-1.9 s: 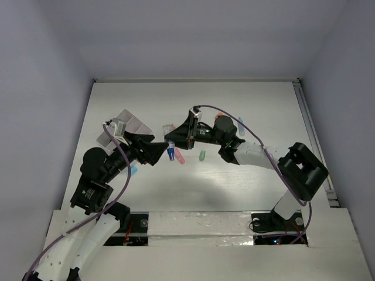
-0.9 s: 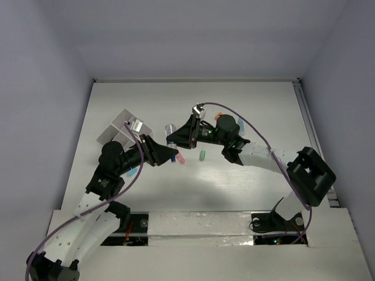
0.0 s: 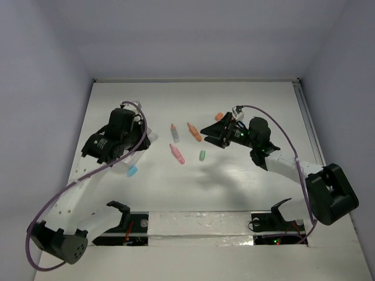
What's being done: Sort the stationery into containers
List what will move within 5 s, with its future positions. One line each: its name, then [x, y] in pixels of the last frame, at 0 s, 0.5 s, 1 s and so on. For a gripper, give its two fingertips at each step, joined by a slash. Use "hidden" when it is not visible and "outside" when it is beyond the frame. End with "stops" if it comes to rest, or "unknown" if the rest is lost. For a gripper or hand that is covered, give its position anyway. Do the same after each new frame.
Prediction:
grey highlighter with orange tip: [175, 133] [175, 133] [175, 133] [175, 133] [175, 133] [175, 133] [175, 133] hidden [173, 130] [173, 129] [171, 123]
robot's left gripper: [145, 143]/[149, 143] [126, 149]/[130, 148] [128, 150]/[132, 149] [129, 151]/[133, 150] [118, 136]/[137, 132] [130, 108]/[150, 106] [140, 125]/[157, 128] [137, 125]/[156, 129] [137, 125]/[155, 128] [137, 125]/[156, 128] [142, 126]/[160, 129]
robot's right gripper: [200, 131]/[203, 138] [202, 144]/[209, 147] [203, 148]/[209, 150] [203, 149]/[210, 150] [204, 148]/[212, 150] [206, 136]/[209, 136] [178, 159]/[188, 154] [171, 145]/[182, 140] [170, 126]/[179, 122] [173, 131]/[180, 128] [171, 123]/[174, 122]

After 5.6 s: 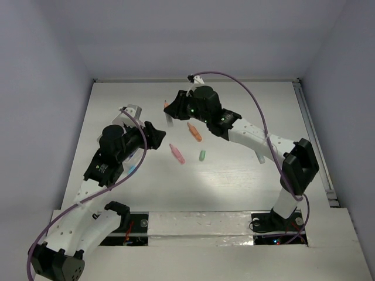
grey highlighter with orange tip: [168, 115] [162, 120] [160, 120] [161, 119] [158, 119] [158, 120] stops
orange cap: hidden [219, 117] hidden hidden [219, 117] [219, 117] [219, 117] [218, 118] [221, 141] [223, 150] hidden
robot's left gripper: [153, 129]/[164, 132] [156, 129]/[166, 131] [159, 127]/[166, 129] [161, 128]/[163, 129] [159, 128]/[161, 129] [158, 128]/[160, 129] [160, 132]/[162, 132] stops
robot's right gripper: [165, 109]/[168, 109] [156, 116]/[159, 116] [158, 117]/[161, 116] [159, 116]/[162, 116] [191, 106]/[200, 105] [212, 117]/[227, 119] [213, 115]/[225, 116] [217, 114]/[220, 114] [217, 138]/[220, 137] [217, 150]/[223, 146] [210, 149]/[223, 142]

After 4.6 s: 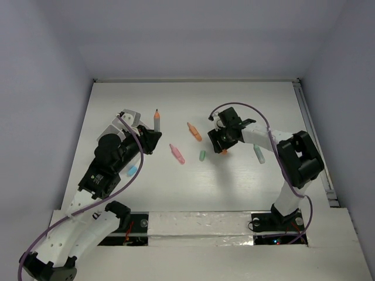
grey highlighter with orange tip: [157, 122] [157, 122] [158, 123] [159, 124] [159, 124] [159, 124] [159, 124] [162, 124] stops
orange cap: [224, 150] hidden hidden hidden hidden [226, 149] [225, 149] [205, 129] [177, 108] [167, 107] [164, 108]
robot's left gripper: [158, 132]/[160, 132] [158, 132]/[160, 132] [160, 133]/[162, 134] [160, 133]/[163, 134] [160, 133]/[162, 134] [160, 132]/[162, 133] [160, 132]/[162, 133] [162, 133]/[165, 134] stops
robot's right gripper: [215, 151]/[224, 146] [209, 151]/[222, 145] [208, 168]/[222, 166] [210, 156]/[224, 156] [214, 150]/[229, 150] [219, 150]/[232, 149] [223, 146]/[229, 145] [214, 129]/[218, 129] [173, 100]/[176, 100] [165, 98]/[168, 98] [163, 99]/[167, 99]

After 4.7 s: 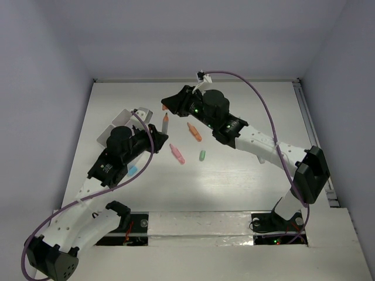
grey highlighter with orange tip: [165, 126] [163, 125] [162, 123] [160, 124] [159, 129] [157, 135] [154, 145] [149, 150] [146, 151] [148, 142] [141, 122]
orange cap: [165, 106] [163, 108] [162, 111] [161, 114] [159, 120] [157, 126] [154, 137] [149, 142] [146, 143] [147, 133] [140, 113]
robot's left gripper: [165, 134]/[167, 135] [163, 134]/[166, 134] [162, 133]/[165, 134] [160, 133]/[162, 134] [158, 138]/[160, 139] [156, 143]/[159, 143] [152, 153]/[154, 154] [148, 158]/[150, 159] [143, 161]/[146, 161] [144, 143]/[151, 144] [117, 129]/[138, 129]
robot's right gripper: [164, 99]/[167, 99] [162, 101]/[166, 101] [160, 104]/[164, 104] [157, 109]/[161, 109] [156, 116]/[160, 116] [155, 123]/[158, 122] [151, 135]/[155, 135] [147, 141]/[151, 141] [144, 145]/[147, 144] [151, 134]/[154, 134] [138, 103]/[142, 102]

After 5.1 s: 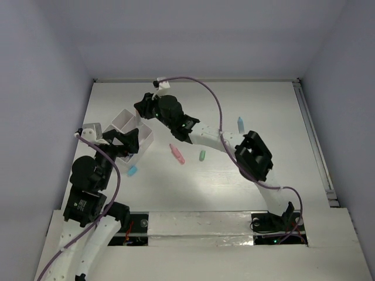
orange cap: [138, 108] [131, 107] [134, 118] [135, 121] [135, 121] [135, 121] [135, 121] hidden hidden hidden hidden
blue highlighter: [241, 126] [241, 126] [241, 126] [241, 126] [241, 126] [241, 125] [239, 122] [205, 125] [171, 126] [164, 129] [160, 130]
robot's left gripper: [116, 129]/[137, 128] [117, 128]/[138, 127] [118, 128]/[139, 127] [119, 128]/[140, 128] [126, 131]/[147, 137] [131, 134]/[152, 141] [141, 133]/[159, 140] [158, 138]/[170, 143] [158, 138]/[168, 141] [155, 136]/[164, 138] [160, 136]/[163, 137]
robot's right gripper: [135, 104]/[139, 103] [128, 107]/[132, 105] [128, 112]/[134, 110] [147, 112]/[157, 109] [244, 130]/[258, 134] [240, 125]/[254, 126] [242, 122]/[243, 122] [192, 112]/[195, 111] [167, 117]/[170, 117] [159, 124]/[162, 123] [158, 124]/[160, 123]

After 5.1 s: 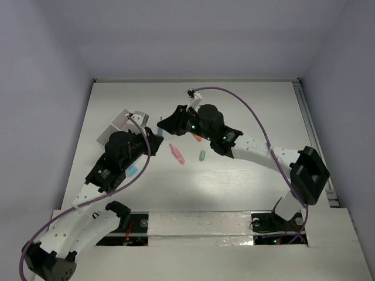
blue highlighter: [160, 129] [147, 125] [136, 121] [133, 121] [133, 121] [135, 121] stops
robot's left gripper: [160, 137]/[162, 137] [152, 134]/[155, 135] [139, 129]/[141, 130] [135, 129]/[138, 129] [136, 129]/[139, 129] [138, 129]/[141, 130] stops
robot's right gripper: [158, 124]/[160, 123] [163, 127]/[173, 122] [162, 157]/[167, 153] [135, 179]/[144, 167] [128, 177]/[136, 165] [135, 174]/[141, 167] [174, 178]/[180, 171] [187, 179]/[195, 171] [184, 180]/[195, 170] [183, 196]/[196, 187] [183, 184]/[197, 178]

